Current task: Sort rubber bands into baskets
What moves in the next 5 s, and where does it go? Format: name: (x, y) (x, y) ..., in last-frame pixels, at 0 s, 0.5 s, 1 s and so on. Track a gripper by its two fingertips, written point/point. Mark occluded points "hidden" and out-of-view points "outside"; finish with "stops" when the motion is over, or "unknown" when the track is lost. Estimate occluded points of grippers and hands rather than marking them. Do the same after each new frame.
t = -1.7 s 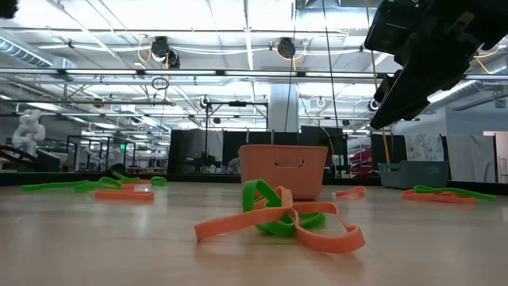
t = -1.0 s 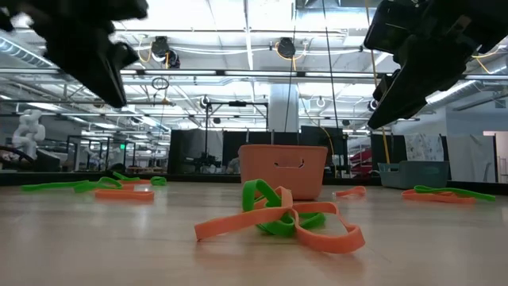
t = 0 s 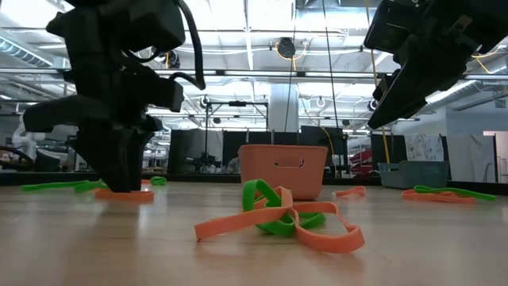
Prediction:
orange rubber band: (124, 195) (87, 167) (65, 151) hidden hidden hidden hidden hidden hidden hidden hidden
robot's left gripper: (132, 195)/(120, 199) (121, 184)/(121, 184) outside outside outside outside outside outside (153, 60)/(150, 61) (235, 85)/(236, 84) (261, 70)/(263, 67)
robot's right gripper: (379, 117)/(370, 127) (378, 117)/(370, 127) (378, 117)/(370, 127) (378, 117)/(371, 127) (378, 117)/(371, 127) (378, 117)/(370, 127) (378, 117)/(371, 127) (378, 117)/(370, 127) (368, 117)/(361, 124) (334, 129)/(336, 132) (301, 139)/(304, 141)

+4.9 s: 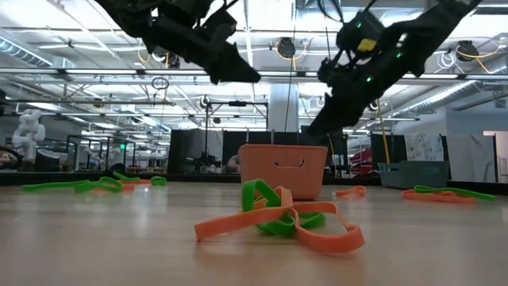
orange rubber band: hidden hidden hidden hidden (275, 114) (273, 94) (276, 53) (278, 31) (275, 26) stops
robot's left gripper: (257, 80)/(259, 77) (257, 62)/(258, 60) (256, 68)/(256, 66) (256, 68)/(256, 66) (250, 80)/(248, 78) (244, 78)/(240, 77) (246, 41)/(239, 43) (242, 12)/(232, 11) (245, 16)/(237, 16) (252, 28)/(246, 28) (272, 32)/(267, 32)
robot's right gripper: (307, 134)/(309, 136) (275, 172)/(278, 171) (270, 190)/(273, 189) (275, 161)/(275, 161) (278, 125)/(278, 125) (271, 85)/(271, 85) (281, 38)/(281, 38) (284, 14)/(284, 14) (274, 13)/(274, 13) (273, 11)/(273, 11) (274, 17)/(274, 17)

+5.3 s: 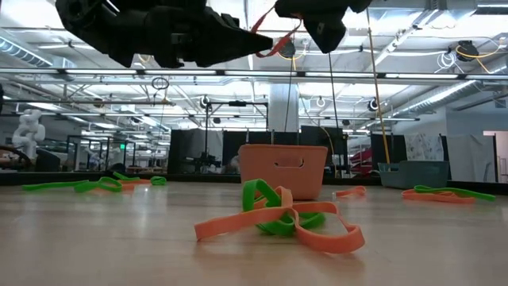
orange rubber band: (275, 31) (229, 37) (159, 41) hidden hidden hidden hidden hidden hidden hidden hidden
orange rubber band: (429, 195) (429, 195) (429, 195) (429, 195) (429, 195) (429, 195) (429, 195) (429, 195) (428, 194) (425, 194) (395, 158)
robot's left gripper: (271, 41)/(270, 42) (263, 50)/(263, 50) (91, 48)/(91, 48) outside outside outside (140, 7)/outside outside outside outside outside
robot's right gripper: (277, 12)/(277, 12) (282, 27)/(280, 37) (359, 102)/(355, 109) (388, 103)/(380, 110) (386, 101)/(379, 109) (393, 99)/(384, 107) (419, 138)/(415, 138) (416, 172)/(419, 169) (419, 195)/(423, 193) (414, 196)/(414, 196) (376, 147)/(376, 147)

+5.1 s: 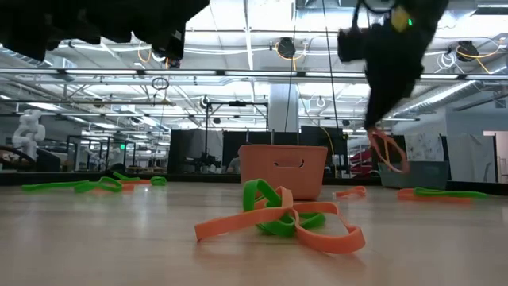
orange rubber band: (387, 149) (341, 50) (331, 22) (334, 17) (323, 24) (185, 23) (17, 20) hidden hidden hidden hidden
robot's right gripper: (368, 130)/(368, 130) outside outside outside outside (357, 15)/(342, 36) (352, 17)/(338, 37) (353, 15)/(340, 37) (354, 16)/(340, 37) (399, 81)/(388, 92) (372, 53)/(360, 72)

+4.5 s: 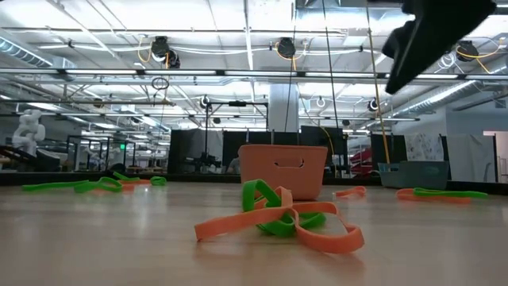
orange rubber band: (324, 226) (324, 227) (324, 227) (324, 227) (327, 225) (329, 80) (325, 30) (319, 13) (311, 14) (283, 8) hidden
robot's left gripper: outside outside (114, 34)/(89, 21) (158, 36)/(141, 26) (156, 37)/(137, 25) (160, 33)/(142, 20) outside (276, 3)/outside outside outside outside
robot's right gripper: (399, 81)/(388, 92) (372, 53)/(360, 72) (406, 51)/(338, 67) (368, 226)/(308, 203) (352, 238)/(347, 236) (313, 59)/(312, 59) outside outside outside outside outside/(306, 22)

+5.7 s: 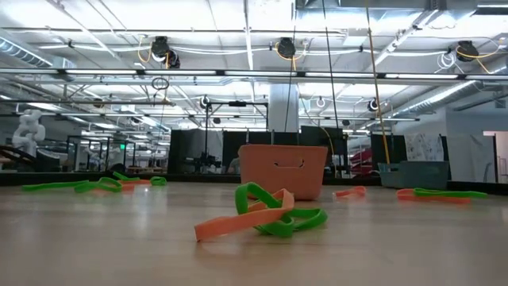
robot's left gripper: outside outside outside outside outside outside (20, 7)/outside outside outside outside outside

